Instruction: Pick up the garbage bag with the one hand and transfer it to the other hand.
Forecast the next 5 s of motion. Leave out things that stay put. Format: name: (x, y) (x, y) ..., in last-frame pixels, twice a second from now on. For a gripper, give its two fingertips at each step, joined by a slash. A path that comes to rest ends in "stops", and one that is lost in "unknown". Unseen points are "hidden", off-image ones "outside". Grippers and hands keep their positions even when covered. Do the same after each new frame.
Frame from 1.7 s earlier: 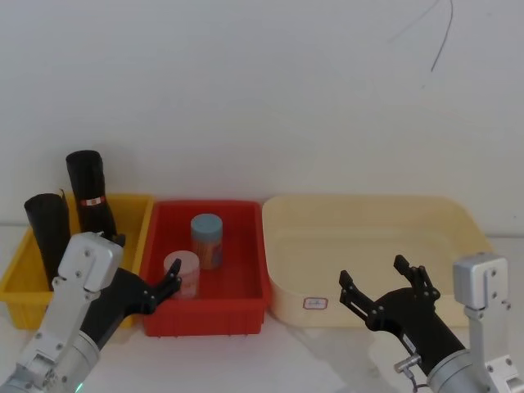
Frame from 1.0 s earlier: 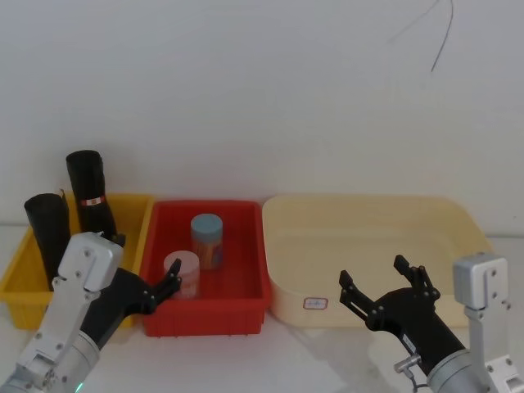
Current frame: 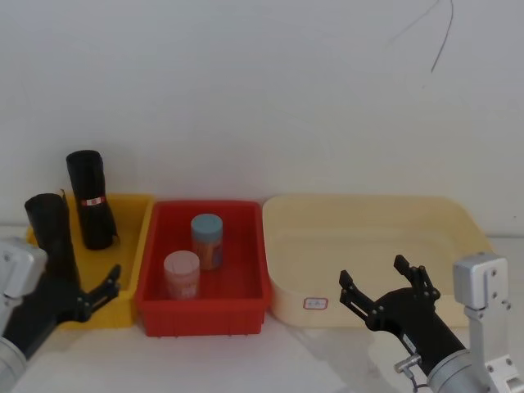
black garbage bag roll: (54, 242) (54, 242) (54, 242) (55, 242) (55, 242) (55, 242) (55, 241) (69, 226) (119, 178) (186, 128) (228, 134)
robot's left gripper: (65, 243)/(120, 269) (28, 230)/(84, 253) (20, 222)/(75, 242) (26, 215)/(79, 234) (31, 209)/(84, 228) (36, 206)/(82, 223) (45, 208)/(73, 219) (59, 194)/(83, 204) (111, 138)/(135, 149) (182, 82)/(206, 94) (224, 98)/(248, 109)
robot's right gripper: (345, 276)/(397, 260) (345, 276)/(397, 260) (344, 276)/(397, 260) (344, 276)/(397, 260) (345, 276)/(397, 260) (344, 276)/(397, 260) (345, 276)/(397, 260) (340, 268)/(391, 248) (330, 242)/(377, 210) (311, 243)/(350, 202) (314, 242)/(352, 205)

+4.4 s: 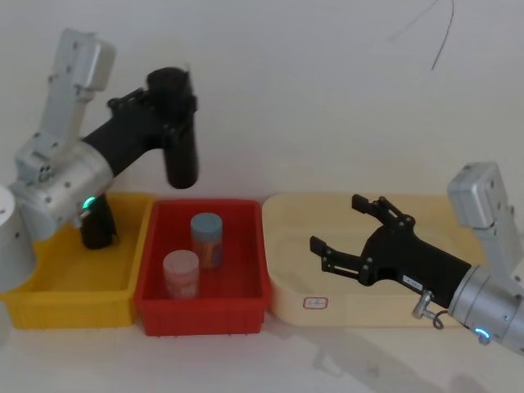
black garbage bag roll: (176, 127) (226, 132) (236, 143) (251, 147) (262, 154) (271, 158) (274, 158) (276, 162) (280, 168) (283, 169) (284, 170)
robot's left gripper: (169, 87)/(194, 99) (220, 92)/(244, 104) (230, 106)/(254, 116) (242, 111)/(266, 119) (255, 119)/(279, 126) (263, 123)/(287, 131) (268, 122)/(292, 129) (276, 127)/(301, 135) (279, 134)/(304, 143) stops
robot's right gripper: (313, 242)/(353, 202) (312, 245)/(349, 207) (319, 227)/(360, 197) (305, 222)/(347, 195) (292, 214)/(335, 184) (270, 205)/(313, 175) (251, 208)/(293, 181) (244, 201)/(287, 177) (248, 200)/(291, 178) (250, 203)/(292, 182) (255, 198)/(287, 183)

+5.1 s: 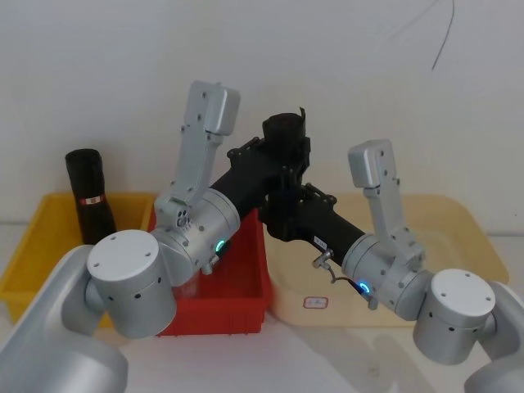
black garbage bag roll: (284, 170) (285, 173) (307, 175) (330, 178) (341, 182) (324, 225) (318, 243) stops
robot's left gripper: (281, 135)/(306, 142) (279, 134)/(312, 144) (266, 131)/(318, 146) (239, 131)/(290, 142) (193, 140)/(243, 148) (135, 150)/(187, 156) (111, 155)/(164, 161) (104, 156)/(158, 162) stops
robot's right gripper: (257, 198)/(285, 183) (260, 198)/(283, 187) (280, 204)/(303, 192) (312, 204)/(334, 193) (327, 206)/(348, 193) (326, 214)/(353, 195) (323, 220)/(360, 193) (306, 226)/(341, 197) (263, 242)/(292, 208) (206, 258)/(231, 222) (179, 263)/(204, 227)

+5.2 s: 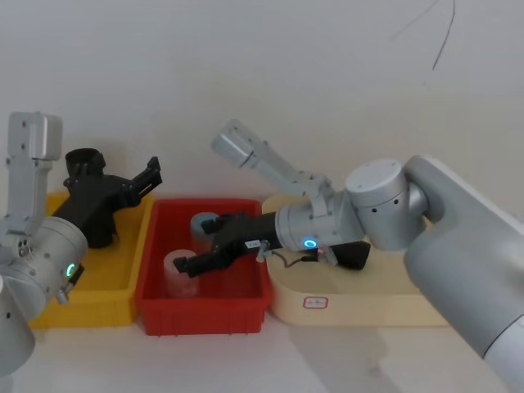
pink-lidded toothpick jar: (182, 275) (182, 275) (182, 275) (182, 275) (181, 275) (180, 274) (211, 237) (249, 203) (316, 180) (297, 211) (281, 236)
robot's right gripper: (177, 266)/(202, 230) (172, 272)/(197, 235) (164, 277)/(190, 240) (164, 282)/(188, 246) (164, 286)/(185, 254) (166, 281)/(182, 257) (181, 246)/(200, 224) (235, 195)/(258, 177) (302, 175)/(328, 161) (315, 183)/(355, 162) (290, 193)/(330, 172)

